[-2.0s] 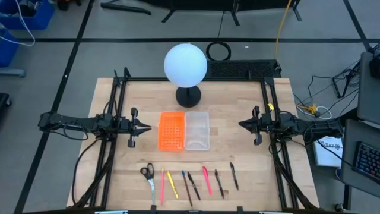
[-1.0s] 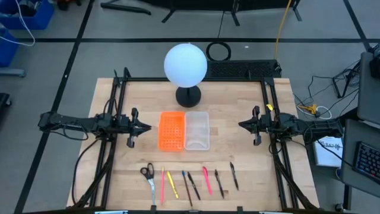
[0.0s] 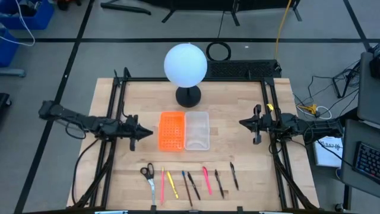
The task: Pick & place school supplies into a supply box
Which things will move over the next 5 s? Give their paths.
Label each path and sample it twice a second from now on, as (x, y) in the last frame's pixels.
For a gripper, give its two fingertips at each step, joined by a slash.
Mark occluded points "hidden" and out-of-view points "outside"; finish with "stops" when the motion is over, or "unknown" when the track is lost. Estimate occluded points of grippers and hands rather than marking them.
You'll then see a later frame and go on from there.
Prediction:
black-handled scissors: (150, 181) (150, 181) (150, 181) (150, 181) (150, 181) (150, 181) (150, 181) (150, 181) (150, 181) (150, 179) (159, 168)
robot's left gripper: (154, 133)/(154, 133) (160, 140)/(160, 140) (153, 160)/(153, 160) (148, 170)/(148, 170) (145, 169)/(146, 170) (143, 171)/(151, 172) (145, 169)/(153, 170) (141, 169)/(149, 169) (144, 169)/(150, 170) (148, 165)/(150, 166) (161, 156)/(162, 157)

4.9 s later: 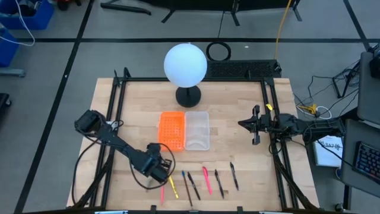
black-handled scissors: (156, 172) (173, 152) (190, 133) (196, 124) (196, 126) (195, 129) stops
robot's left gripper: (156, 157)/(158, 158) (183, 139)/(184, 139) (200, 117)/(201, 118) (199, 116)/(200, 116) (198, 118)/(199, 118) (196, 121)/(198, 121) (195, 121)/(200, 123) (185, 113)/(186, 113) (156, 122)/(156, 122) (165, 134)/(165, 134) (153, 128)/(153, 129)

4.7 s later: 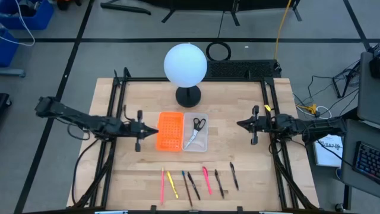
robot's left gripper: (158, 131)/(158, 131) (153, 129)/(153, 129) (151, 117)/(152, 119) (149, 118)/(149, 119) (149, 117)/(150, 118) (145, 106)/(146, 108) (149, 113)/(150, 114) stops
robot's right gripper: (237, 123)/(237, 123) (238, 122)/(238, 122) (240, 120)/(240, 120) (238, 121)/(238, 121) (218, 134)/(218, 134) (206, 165)/(206, 165) (201, 188)/(201, 188) (201, 185)/(204, 182) (203, 183)/(208, 178) (205, 182)/(209, 178) (211, 177)/(215, 174)

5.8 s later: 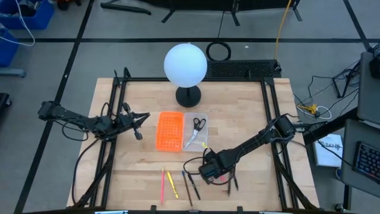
pink pen: (214, 171) (213, 167) (210, 162) (205, 150) (199, 139) (196, 132) (194, 133) (191, 134) stops
robot's right gripper: (222, 167)/(224, 165) (215, 163)/(217, 161) (212, 165)/(213, 164) (207, 167)/(208, 166) (193, 141)/(194, 141) (192, 128)/(193, 128) (191, 129)/(192, 129) (187, 130)/(190, 129) (202, 119)/(202, 118) (228, 118)/(228, 118) (233, 118)/(233, 118)

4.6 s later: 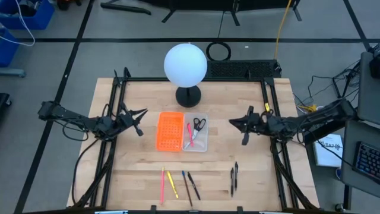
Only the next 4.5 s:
robot's left gripper: (147, 109)/(148, 110) (149, 112)/(150, 113) (155, 133)/(155, 134) (156, 147)/(156, 147) (155, 162)/(156, 163) (163, 174)/(164, 174) (162, 170)/(166, 171) (157, 166)/(161, 168) (159, 169)/(163, 171) (158, 171)/(162, 173)
robot's right gripper: (230, 119)/(230, 119) (233, 119)/(233, 119) (232, 121)/(232, 121) (231, 123)/(231, 123) (232, 128)/(232, 128) (235, 137)/(235, 137) stops

